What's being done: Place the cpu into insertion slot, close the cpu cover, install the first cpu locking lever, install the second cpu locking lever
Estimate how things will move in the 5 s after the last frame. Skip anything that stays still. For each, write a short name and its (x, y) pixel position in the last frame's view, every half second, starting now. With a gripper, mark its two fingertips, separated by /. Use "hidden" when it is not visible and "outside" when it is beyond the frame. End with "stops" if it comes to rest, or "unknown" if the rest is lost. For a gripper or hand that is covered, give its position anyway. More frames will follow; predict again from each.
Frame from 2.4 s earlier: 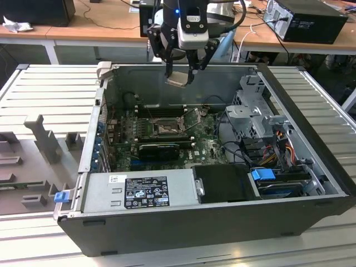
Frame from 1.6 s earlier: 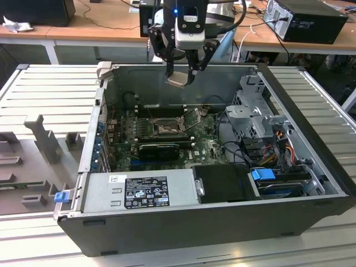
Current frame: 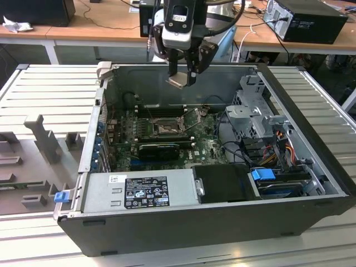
gripper: (189, 85)/(174, 76) (189, 85)/(175, 76) (189, 86)/(176, 76) (189, 86)/(177, 76) (189, 87)/(178, 76) (189, 87)/(179, 77) (188, 88)/(180, 77) (188, 88)/(181, 77) (187, 89)/(182, 78) (187, 90)/(183, 78) (186, 93)/(183, 81)

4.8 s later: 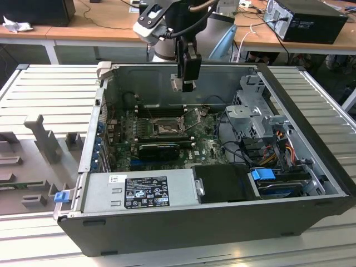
square silver CPU chip: (184, 85) (184, 87) (184, 89) (183, 91) (183, 94) (182, 99) (181, 103) (180, 106) (179, 108) (179, 111) (177, 113)
gripper: (187, 91)/(183, 80) (186, 94)/(183, 82) (186, 96)/(182, 85) (185, 99)/(182, 87) (185, 102)/(182, 90) (184, 106)/(181, 94) (183, 109)/(181, 97) (183, 113)/(180, 101) (182, 115)/(180, 104) (181, 118)/(179, 106) (178, 120)/(176, 109)

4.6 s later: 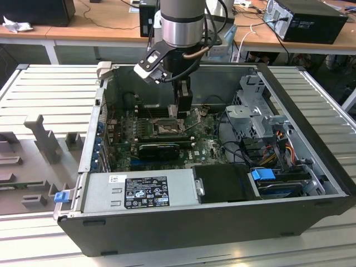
square silver CPU chip: (179, 111) (177, 113) (175, 116) (173, 118) (172, 120) (171, 122) (169, 124) (168, 125) stops
gripper: (181, 118)/(179, 106) (178, 121)/(176, 109) (177, 123)/(175, 112) (175, 126)/(173, 114) (174, 126)/(172, 115) (171, 129)/(170, 118) (170, 132)/(168, 120) stops

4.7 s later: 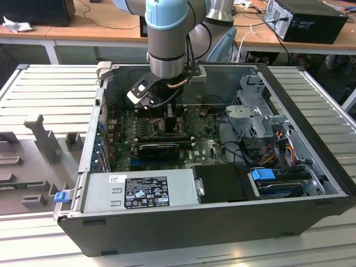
gripper: (169, 132)/(168, 122) (169, 133)/(168, 122) (169, 133)/(168, 120) (169, 132)/(168, 119) (169, 129)/(168, 121) (169, 125)/(168, 124) (169, 124)/(169, 124) (169, 123)/(169, 123) stops

